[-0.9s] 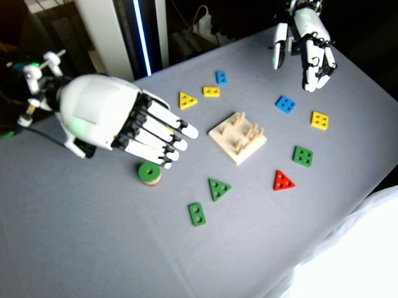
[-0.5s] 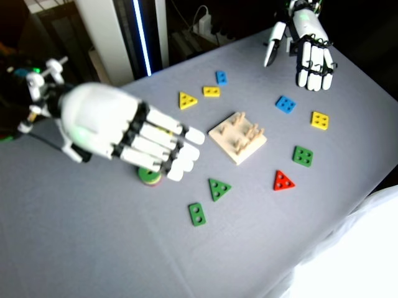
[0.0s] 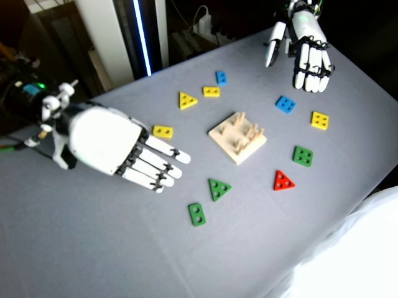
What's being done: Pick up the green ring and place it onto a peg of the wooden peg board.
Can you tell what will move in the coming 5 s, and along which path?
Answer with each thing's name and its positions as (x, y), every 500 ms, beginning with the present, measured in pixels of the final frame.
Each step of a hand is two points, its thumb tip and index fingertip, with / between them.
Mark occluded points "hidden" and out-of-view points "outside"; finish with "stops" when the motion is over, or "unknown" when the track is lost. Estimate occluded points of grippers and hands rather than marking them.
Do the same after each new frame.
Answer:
left robot hand: (148, 134)/(188, 160) (141, 156)/(179, 173) (141, 162)/(171, 174) (142, 167)/(163, 175) (146, 165)/(165, 173) (159, 156)/(179, 162) (189, 138)/(209, 141) (209, 121)/(229, 121) (215, 118)/(234, 117) (217, 119)/(237, 117) (216, 124)/(237, 121)
right robot hand: (267, 66)/(298, 87) (267, 69)/(293, 89) (266, 69)/(291, 89) (266, 69)/(290, 90) (268, 70)/(289, 91) (268, 71)/(287, 91) (269, 72)/(288, 92) (271, 75)/(290, 95) stops

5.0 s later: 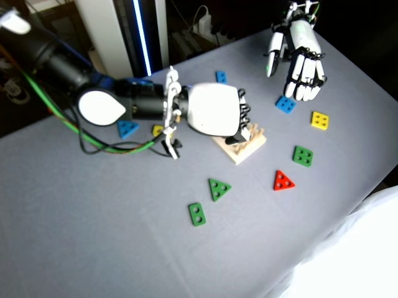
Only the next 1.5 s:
left robot hand: (216, 124)/(237, 122) (216, 124)/(238, 122) (216, 119)/(246, 112) (219, 106)/(256, 106)

